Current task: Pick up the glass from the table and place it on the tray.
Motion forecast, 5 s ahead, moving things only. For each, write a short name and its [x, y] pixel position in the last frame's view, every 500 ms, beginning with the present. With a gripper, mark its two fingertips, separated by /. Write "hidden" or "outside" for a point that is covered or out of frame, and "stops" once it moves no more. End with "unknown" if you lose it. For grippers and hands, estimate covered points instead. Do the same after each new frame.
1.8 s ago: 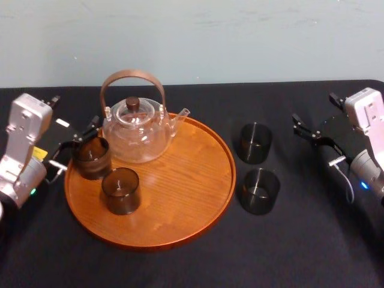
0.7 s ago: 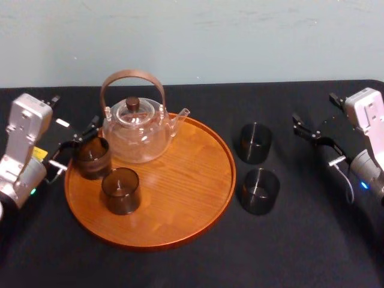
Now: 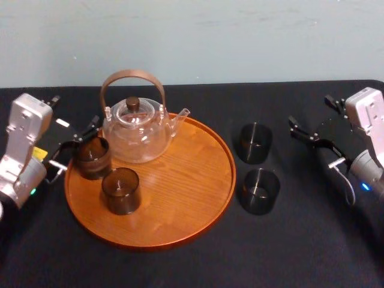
robot's right gripper: [292, 117]/[326, 98] [288, 132]/[319, 112] [287, 167]/[314, 141] [285, 202]/[306, 170] [276, 208]/[295, 178] [266, 205]/[286, 179] [260, 199]/[280, 174] [252, 196]/[271, 171] [250, 195]/[269, 170] [251, 194]/[268, 171] [253, 191]/[271, 168]

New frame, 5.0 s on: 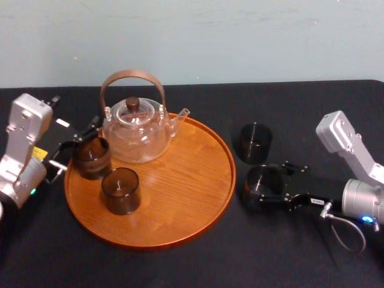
smoky glass cup: [263, 188] [246, 173] [229, 158] [198, 165] [187, 179] [185, 188] [185, 190] stops
robot's right gripper: [253, 191]/[271, 168] [253, 171]/[270, 146] [219, 163]/[234, 135] [188, 172]/[202, 143] [178, 185]/[192, 157] [175, 194]/[189, 167] [176, 196]/[190, 169] [175, 197]/[191, 168] [175, 197]/[191, 168] [187, 196]/[203, 167] [223, 201]/[239, 171]

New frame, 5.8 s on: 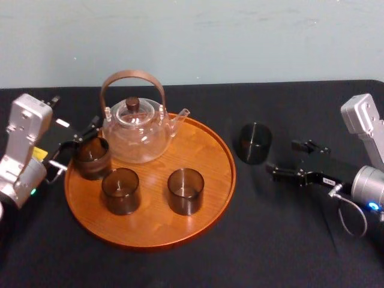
smoky glass cup: [255, 143] [255, 143] [255, 143] [255, 143] [255, 143] [255, 143] [254, 143] [257, 135] [251, 127] [229, 124] [210, 132]
robot's right gripper: [268, 164]/[293, 144] [263, 155]/[288, 138] [250, 151]/[275, 135] [245, 145]/[270, 129] [240, 144]/[265, 128] [242, 143]/[264, 128] [242, 143]/[264, 128] [245, 140]/[267, 125] [240, 127]/[261, 108] [217, 124]/[236, 103] [196, 136]/[213, 114]

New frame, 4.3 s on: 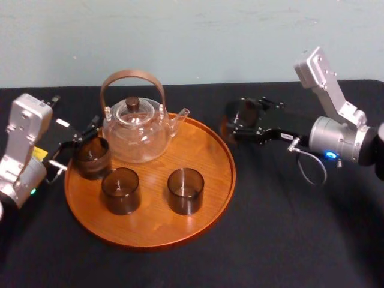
smoky glass cup: [240, 122] [214, 127] [204, 141] [203, 150] stops
robot's right gripper: [228, 124]/[247, 103] [202, 131]/[219, 109] [191, 145]/[208, 123] [192, 154]/[208, 133] [193, 156]/[209, 134] [193, 158]/[211, 135] [193, 158]/[211, 135] [203, 156]/[222, 132] [228, 161]/[247, 135] [252, 144]/[277, 122] [276, 129]/[307, 113]

